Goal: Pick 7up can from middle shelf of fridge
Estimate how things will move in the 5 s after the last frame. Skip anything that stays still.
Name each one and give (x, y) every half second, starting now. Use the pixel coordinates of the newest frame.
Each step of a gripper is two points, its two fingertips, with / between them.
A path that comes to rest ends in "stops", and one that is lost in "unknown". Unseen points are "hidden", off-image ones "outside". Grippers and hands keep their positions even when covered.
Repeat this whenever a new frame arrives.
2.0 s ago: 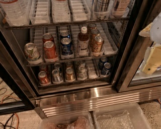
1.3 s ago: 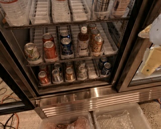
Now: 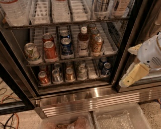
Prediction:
robot gripper: (120, 85)/(128, 50) (114, 85)/(123, 50) (95, 88)/(110, 54) (79, 89)/(100, 56) (75, 85)/(98, 53) (69, 83)/(93, 53) (54, 83)/(78, 57) (44, 84)/(69, 58) (37, 84)/(63, 60) (30, 85)/(56, 63) (22, 82)/(49, 60)

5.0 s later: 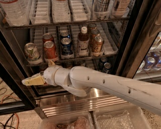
robot gripper: (22, 82)/(49, 60) (20, 81)/(47, 59) (18, 80)/(46, 57) (20, 75)/(42, 58) (19, 73)/(40, 57) (22, 69)/(42, 54) (24, 65)/(44, 52) (24, 63)/(43, 50) (23, 61)/(42, 49) (23, 58)/(41, 48) (24, 56)/(40, 48)

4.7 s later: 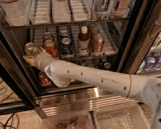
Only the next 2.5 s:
7up can: (32, 52) (32, 52) (31, 52) (29, 49) (27, 41) (26, 50)
robot gripper: (23, 56)/(40, 48) (24, 56)/(39, 48) (24, 56)/(38, 48) (23, 53)/(37, 45) (21, 47)/(36, 38) (19, 58)/(34, 46)

